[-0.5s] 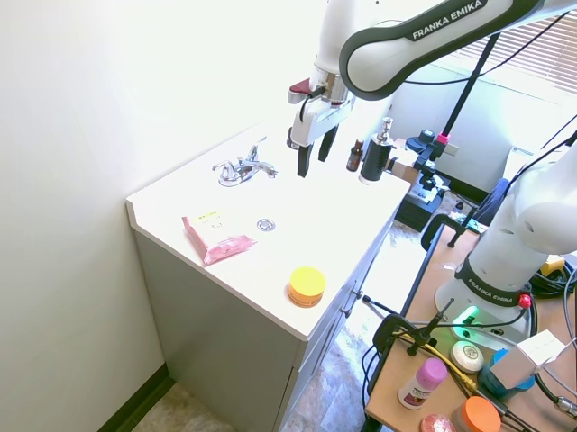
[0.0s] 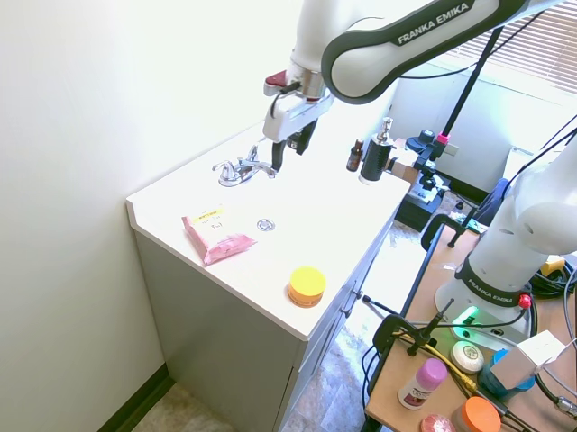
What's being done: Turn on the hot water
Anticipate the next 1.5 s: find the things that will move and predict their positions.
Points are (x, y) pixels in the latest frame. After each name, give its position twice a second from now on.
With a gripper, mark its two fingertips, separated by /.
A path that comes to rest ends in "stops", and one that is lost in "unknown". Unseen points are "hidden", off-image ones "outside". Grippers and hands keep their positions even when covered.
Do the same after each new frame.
robot gripper: (276, 171)/(299, 154) (227, 159)/(254, 142) (215, 163)/(241, 146) (232, 169)/(257, 152)

